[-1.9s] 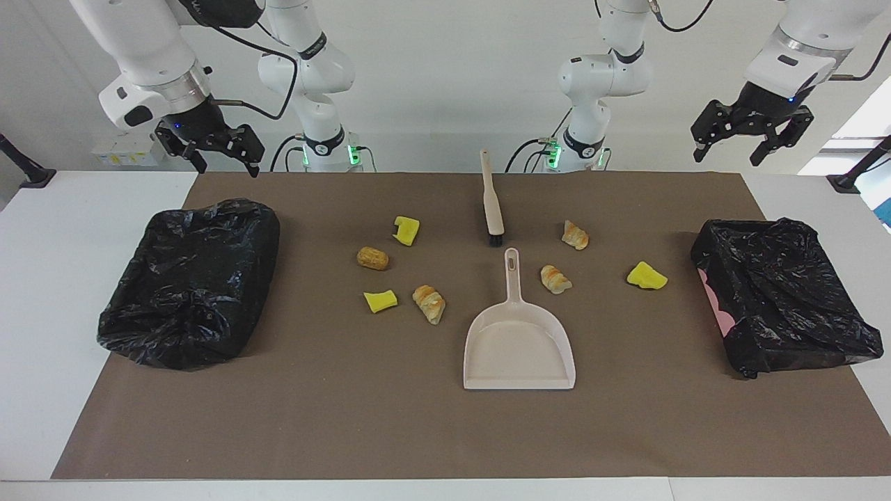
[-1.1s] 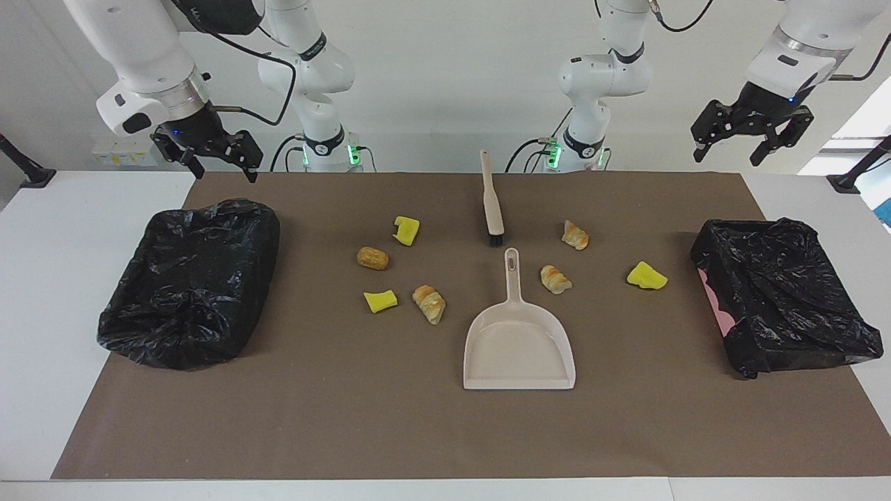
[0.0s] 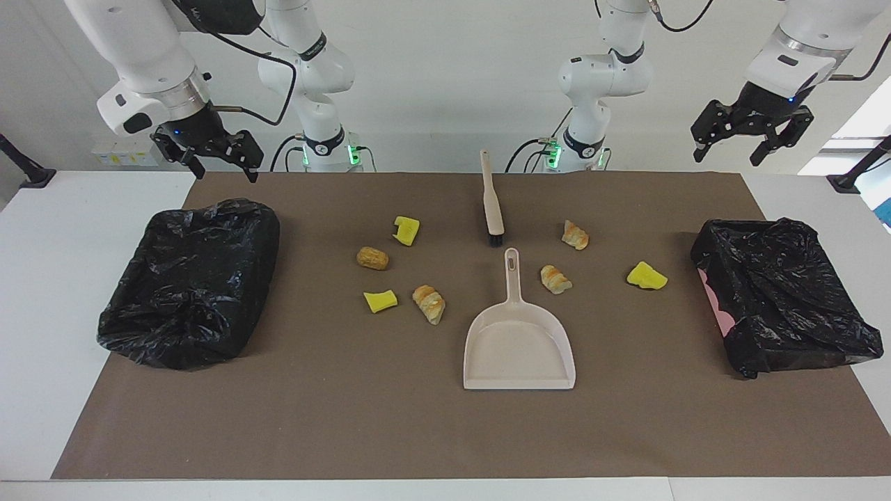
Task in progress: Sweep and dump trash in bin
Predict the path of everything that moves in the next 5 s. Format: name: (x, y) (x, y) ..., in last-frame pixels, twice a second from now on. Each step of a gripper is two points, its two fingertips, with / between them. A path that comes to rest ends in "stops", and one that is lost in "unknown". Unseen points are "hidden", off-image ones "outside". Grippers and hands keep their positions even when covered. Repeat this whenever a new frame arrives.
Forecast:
beige hand brush: (491, 202) (491, 202) (491, 202) (491, 202) (491, 202) (491, 202) hidden hidden hidden hidden (578, 207)
robot's left gripper: (701, 159)/(753, 162) (700, 159)/(753, 161) (696, 158)/(748, 161) (615, 154)/(661, 159) (519, 172)/(557, 175) (478, 172)/(512, 175) (471, 167)/(502, 170) (476, 170)/(497, 172) (485, 171)/(494, 172) (506, 165)/(515, 165) (549, 170)/(559, 168)
robot's right gripper: (203, 175)/(253, 179) (205, 176)/(254, 179) (240, 194)/(289, 193) (291, 246)/(337, 244) (370, 272)/(413, 273) (440, 279)/(480, 284) (488, 287)/(527, 294) (494, 285)/(525, 290) (498, 283)/(520, 288) (506, 280)/(520, 281) (491, 276)/(505, 274)

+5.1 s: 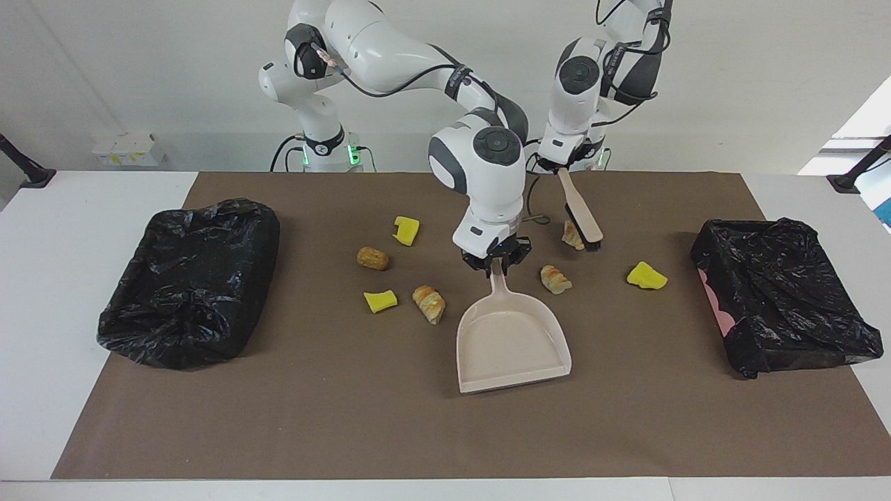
beige dustpan: (511, 334) (501, 318) (489, 288) (486, 263) (488, 264) (489, 264) (489, 264) (492, 255) stops
beige hand brush: (578, 207) (635, 221) (660, 233) (648, 242) (608, 251) (553, 243) (531, 230) (567, 218) (593, 210) (577, 218) (536, 227)
yellow sponge piece: (646, 276) (646, 276) (646, 276) (639, 276) (592, 277) (531, 266) (508, 260) (504, 248) stops
small croissant piece: (555, 280) (555, 280) (555, 280) (555, 280) (555, 280) (498, 272) (484, 270) (487, 261) stops
torn bread piece: (575, 235) (575, 235) (575, 235) (575, 235) (575, 235) (575, 235) (575, 235) (575, 235) (575, 235) (566, 237) (524, 247)
robot's left gripper: (557, 173)/(567, 170) (606, 187)/(615, 182) (625, 205)/(633, 201) (621, 209)/(630, 206) (591, 215)/(601, 214) (545, 210)/(555, 210) (518, 194)/(527, 196) (548, 178)/(557, 175) (565, 173)/(573, 168) (547, 187)/(556, 183) (508, 194)/(516, 192)
robot's right gripper: (487, 275)/(501, 273) (451, 278)/(462, 270) (438, 266)/(443, 255) (439, 252)/(441, 240) (439, 260)/(440, 249) (439, 260)/(441, 249) (439, 260)/(440, 249) (442, 258)/(441, 248) (446, 252)/(444, 241) stops

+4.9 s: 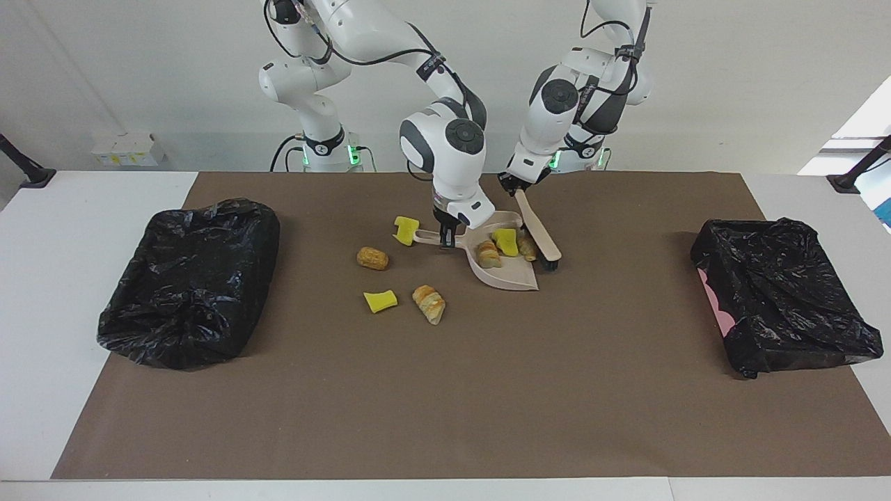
beige dustpan: (493, 250) (486, 256) (468, 257) (423, 254) (359, 255) (295, 252) (230, 247) (176, 241) (154, 244) (153, 230) (137, 212)
beige hand brush: (536, 227) (533, 229) (532, 229) (521, 217) (497, 198) (492, 195) stops
yellow sponge piece: (505, 242) (490, 245) (467, 244) (422, 241) (358, 241) (296, 239) (234, 233) (182, 225) (163, 229) (194, 225) (196, 242)
small croissant piece: (487, 255) (479, 261) (459, 263) (414, 262) (349, 264) (285, 263) (220, 257) (162, 247) (141, 248) (177, 251) (200, 269)
torn bread piece: (526, 246) (511, 251) (490, 251) (447, 246) (385, 246) (322, 244) (258, 238) (204, 235) (186, 244) (213, 251) (227, 260)
robot's left gripper: (512, 195)/(520, 192) (495, 194)/(504, 192) (516, 198)/(525, 196) (499, 183)/(509, 181) (475, 164)/(484, 163) (474, 166)/(482, 164) (467, 169)/(489, 166) (487, 197)/(523, 196) (562, 201)/(605, 204) (657, 174)/(708, 179) (693, 152)/(747, 159)
robot's right gripper: (444, 249)/(444, 238) (443, 249)/(444, 238) (416, 251)/(418, 239) (366, 254)/(368, 241) (298, 260)/(300, 247) (226, 259)/(230, 245) (159, 246)/(165, 233) (98, 227)/(105, 214) (71, 219)/(80, 207) (84, 194)/(95, 182) (55, 164)/(68, 153)

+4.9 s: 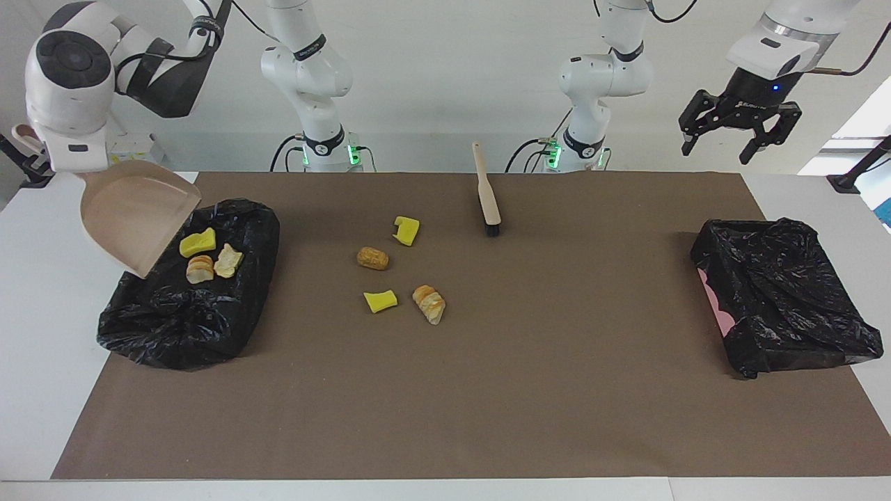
beige dustpan: (129, 210) (186, 227) (248, 247) (304, 281) (368, 306) (443, 312) (497, 324) (514, 331) stops
robot's left gripper: (689, 153)/(743, 160) (698, 151)/(753, 158) (695, 148)/(748, 156) (693, 147)/(747, 154) (693, 146)/(747, 154) (706, 140)/(758, 146) (705, 141)/(757, 146) (707, 140)/(759, 145) (696, 140)/(749, 146) (631, 179)/(681, 189) (566, 228)/(611, 238)
robot's right gripper: (55, 166)/(68, 155) (102, 184)/(113, 172) (175, 217)/(185, 205) (247, 238)/(260, 229) (332, 254)/(346, 249) (431, 249)/(445, 248) (496, 272)/(509, 271) (498, 274)/(530, 273) (473, 227)/(511, 226) (474, 192)/(509, 189) (466, 169)/(495, 166)

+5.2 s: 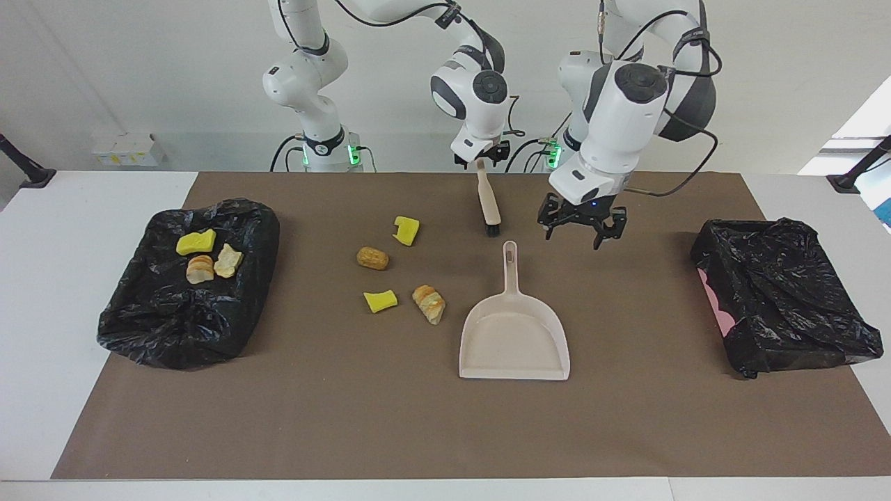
beige dustpan: (514, 331) (514, 331) (514, 331) (514, 331) (508, 332) (515, 317) (526, 300) (528, 286) (516, 277) (510, 273) (510, 271)
beige hand brush: (487, 192) (485, 193) (471, 199) (440, 209) (387, 219) (358, 228) (364, 241) (381, 258) (399, 273) (451, 269) (488, 256)
brown bread roll: (372, 257) (372, 257) (372, 257) (372, 257) (372, 257) (372, 257) (381, 262) (401, 271) (417, 275) (466, 270) (513, 254)
striped croissant: (429, 303) (429, 303) (429, 303) (429, 303) (429, 303) (429, 303) (429, 303) (429, 303) (432, 303) (475, 299) (521, 283)
yellow sponge piece: (380, 301) (380, 301) (380, 301) (380, 301) (380, 301) (380, 301) (380, 301) (393, 306) (409, 313) (461, 313) (502, 297)
robot's left gripper: (549, 238)/(592, 247) (505, 266)/(545, 272) (498, 269)/(536, 274) (495, 266)/(526, 271) (506, 271)/(519, 273) (528, 257)/(541, 261) (565, 244)/(576, 252) (581, 244)/(588, 254) (570, 244)/(576, 253) stops
robot's right gripper: (466, 167)/(493, 165) (472, 164)/(485, 163) (473, 169)/(482, 169) (453, 175)/(462, 177) (406, 179)/(415, 183) (377, 189)/(385, 193) (382, 203)/(391, 206) (396, 220)/(405, 222) (402, 230)/(412, 231) (446, 231)/(456, 231) (474, 221)/(484, 219)

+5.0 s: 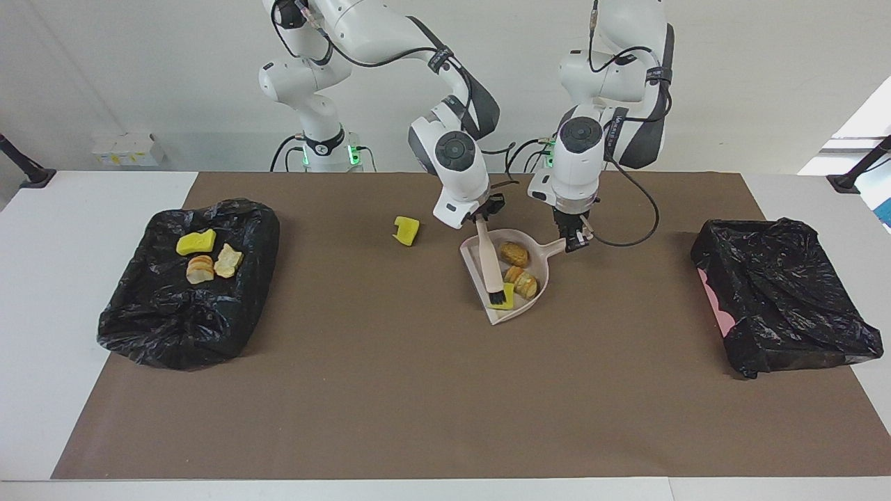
beige dustpan: (510, 271) (510, 271) (510, 271) (510, 271) (510, 271) (510, 271) (510, 271) (510, 271) (510, 271) (515, 274) (574, 269)
beige hand brush: (489, 256) (452, 237) (415, 218) (395, 206) (401, 206) (422, 219) (447, 234) (470, 236) (455, 219) (445, 211) (458, 202)
brown bread roll: (514, 253) (514, 253) (514, 253) (514, 253) (514, 253) (514, 253) (514, 253) (514, 253) (514, 253) (520, 257) (576, 251)
striped croissant: (522, 283) (522, 283) (522, 283) (522, 283) (522, 283) (522, 283) (522, 283) (522, 283) (522, 283) (528, 286) (586, 283)
yellow sponge piece: (503, 296) (502, 295) (501, 294) (501, 294) (501, 294) (501, 294) (501, 294) (502, 296) (503, 296) (509, 300) (565, 294)
yellow sponge piece: (405, 230) (405, 230) (405, 230) (406, 231) (407, 234) (430, 250) (468, 268) (491, 278) (484, 273) (488, 276) (543, 268)
robot's left gripper: (564, 241)/(569, 251) (564, 241)/(569, 251) (564, 242)/(569, 251) (564, 242)/(569, 252) (564, 242)/(569, 252) (564, 242)/(569, 252) (564, 242)/(569, 252) (563, 242)/(569, 252) (564, 243)/(569, 252) (570, 246)/(575, 255) (631, 247)/(638, 257)
robot's right gripper: (474, 221)/(484, 219) (451, 198)/(461, 196) (419, 173)/(428, 175) (401, 160)/(409, 164) (419, 163)/(427, 167) (437, 186)/(445, 189) (440, 202)/(449, 202) (455, 201)/(464, 198) (440, 181)/(449, 178) (431, 173)/(441, 171) (444, 164)/(454, 163)

